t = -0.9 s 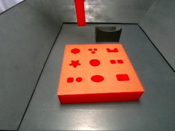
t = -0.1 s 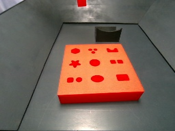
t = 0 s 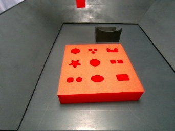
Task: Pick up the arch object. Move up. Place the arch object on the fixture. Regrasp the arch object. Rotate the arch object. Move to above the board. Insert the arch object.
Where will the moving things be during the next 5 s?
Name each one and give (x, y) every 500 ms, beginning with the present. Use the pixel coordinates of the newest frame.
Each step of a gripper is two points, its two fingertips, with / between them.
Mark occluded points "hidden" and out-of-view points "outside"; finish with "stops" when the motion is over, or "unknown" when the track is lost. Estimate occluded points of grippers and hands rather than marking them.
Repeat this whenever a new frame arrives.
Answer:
red arch-shaped peg: (81, 4) (78, 5) (78, 8) (81, 10) (92, 13) (102, 18) (110, 24) (117, 27) (120, 28) (118, 29) (116, 34)
gripper: outside outside outside outside outside outside (118, 18)/(106, 18) (124, 21)/(112, 21) (126, 22)/(115, 22) (125, 22)/(114, 23) (121, 23)/(110, 24)

